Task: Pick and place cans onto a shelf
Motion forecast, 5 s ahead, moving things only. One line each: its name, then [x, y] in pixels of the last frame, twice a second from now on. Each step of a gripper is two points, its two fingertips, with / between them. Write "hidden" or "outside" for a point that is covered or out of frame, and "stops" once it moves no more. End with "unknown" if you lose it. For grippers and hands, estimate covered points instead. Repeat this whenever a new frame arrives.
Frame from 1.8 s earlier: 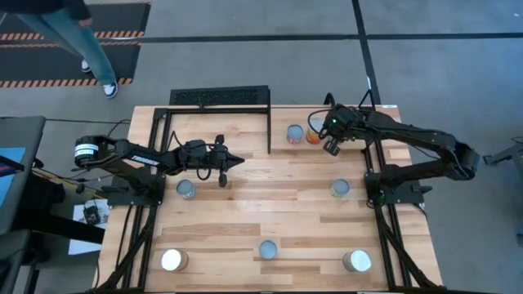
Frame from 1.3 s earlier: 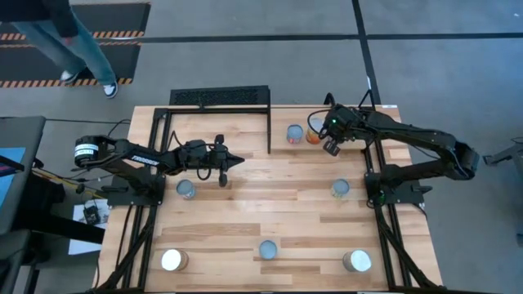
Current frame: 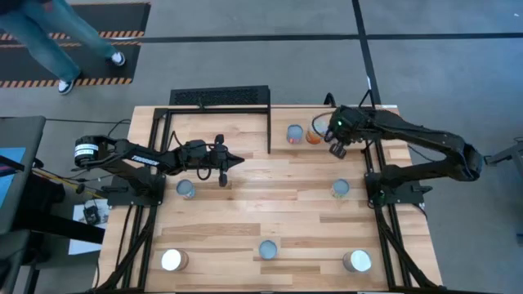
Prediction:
robot's right gripper: [336, 136]/[336, 135] [333, 182]/[334, 181] [334, 197]/[340, 190] [338, 189]/[338, 188] [346, 155]/[346, 154] [350, 149]/[351, 148] [353, 142]/[353, 141] [354, 141]/[355, 139] [353, 140]/[354, 137] stops

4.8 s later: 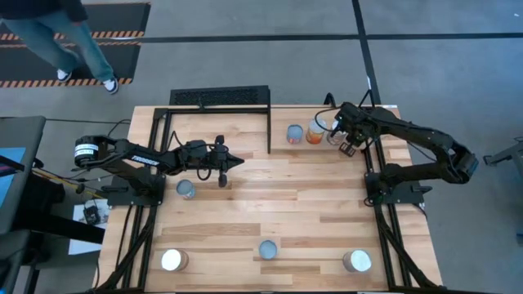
short light blue can: [186, 189] [186, 189] [186, 189] [186, 189] [186, 189] [186, 189] [186, 189] hidden [249, 170] [270, 173] [276, 176]
robot's left gripper: [244, 161]/[244, 161] [244, 161]/[244, 161] [244, 161]/[244, 161] [246, 164]/[246, 164] [245, 176]/[245, 176] [211, 184]/[212, 186] [189, 186]/[194, 192] [199, 185]/[200, 186] [248, 173]/[248, 173] [268, 177]/[268, 177] [273, 178]/[273, 179]
robot's right gripper: [353, 139]/[355, 135] [353, 139]/[355, 136] [325, 154]/[325, 154] [305, 171]/[305, 170] [302, 177]/[302, 177] stops

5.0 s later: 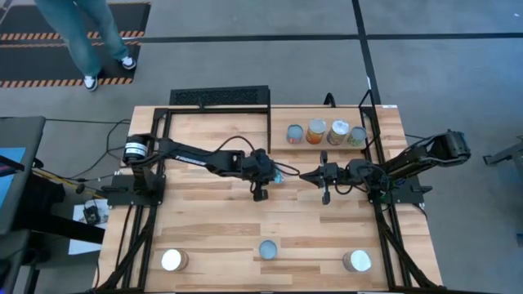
short light blue can: [276, 176] [278, 176] [279, 177] [280, 177] [280, 177] hidden hidden hidden hidden [349, 105] [351, 113]
robot's left gripper: [273, 178]/[273, 179] [275, 178]/[275, 181] [271, 176]/[271, 177] [250, 171]/[250, 171] [243, 163]/[243, 163] stops
robot's right gripper: [299, 177]/[299, 176] [299, 177]/[299, 176] [299, 178]/[299, 177] [289, 178]/[289, 177] [280, 184]/[281, 178] [276, 187]/[278, 180] [280, 183]/[280, 180] [298, 151]/[298, 150] [342, 99]/[343, 99] [342, 105]/[343, 105] [344, 113]/[345, 112]

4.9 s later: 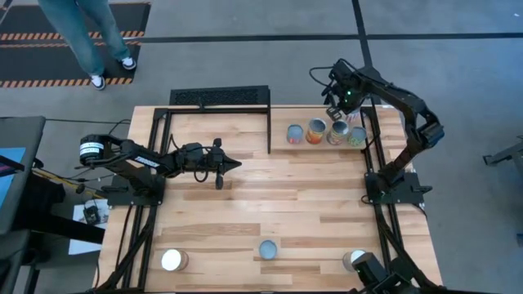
robot's left gripper: [242, 164]/[242, 164] [242, 164]/[242, 164] [242, 164]/[242, 164] [242, 164]/[242, 164] [242, 164]/[242, 164] [242, 164]/[242, 164] [242, 164]/[242, 164] [242, 165]/[242, 165] [245, 174]/[245, 174] [249, 187]/[249, 187] [218, 219]/[218, 219]
robot's right gripper: [344, 113]/[345, 112] [346, 116]/[346, 116] [346, 117]/[348, 115] [346, 117]/[348, 116] [346, 118]/[349, 116] [347, 118]/[350, 116] [345, 115]/[350, 113] [338, 111]/[338, 111] [309, 150]/[309, 150] [305, 170]/[305, 170] [298, 188]/[298, 188]

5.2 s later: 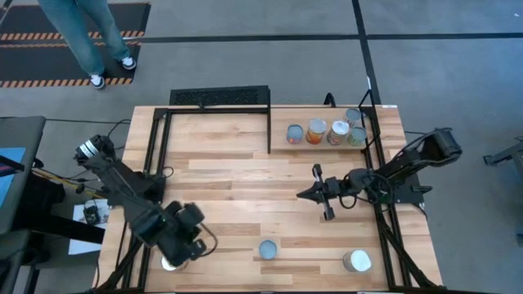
tall orange-red can: [174, 260] hidden hidden hidden hidden hidden [233, 202] [267, 187] [279, 180] [282, 177] [282, 175]
robot's left gripper: [201, 230]/[201, 230] [182, 249]/[183, 250] [174, 261]/[180, 267] [174, 260]/[181, 266] [176, 262]/[180, 266] [195, 245]/[195, 245] [236, 205]/[236, 205] [266, 187]/[266, 187] [278, 178]/[278, 178] [280, 175]/[280, 176] [282, 179]/[282, 182]
robot's right gripper: [298, 196]/[298, 196] [292, 203]/[292, 203] [287, 204]/[287, 204] [287, 204]/[287, 204] [287, 204]/[287, 204] [287, 204]/[287, 204] [287, 204]/[287, 203] [296, 198]/[296, 197] [299, 182]/[299, 182] [300, 175]/[300, 175] [300, 175]/[300, 175]

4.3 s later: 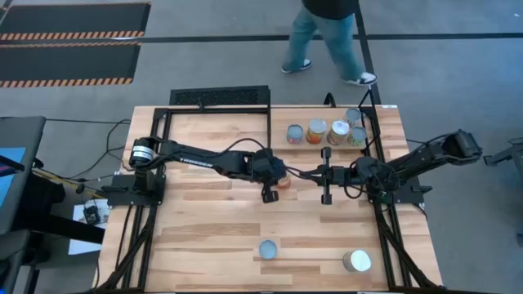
tall orange-red can: [282, 177] [282, 176] [282, 174] [282, 174] [282, 174] [282, 174] [283, 169] [295, 146] [306, 123] [314, 106] [313, 110]
robot's left gripper: [280, 177]/[280, 177] [281, 175]/[282, 178] [276, 187]/[276, 188] [253, 182]/[253, 183] [246, 167]/[246, 167] stops
robot's right gripper: [300, 175]/[300, 174] [300, 175]/[300, 175] [300, 175]/[300, 175] [293, 171]/[293, 170] [288, 176]/[288, 173] [277, 180]/[279, 172] [278, 178]/[278, 175] [283, 150]/[283, 150] [308, 98]/[308, 97] [307, 103]/[307, 103] [307, 105]/[307, 105]

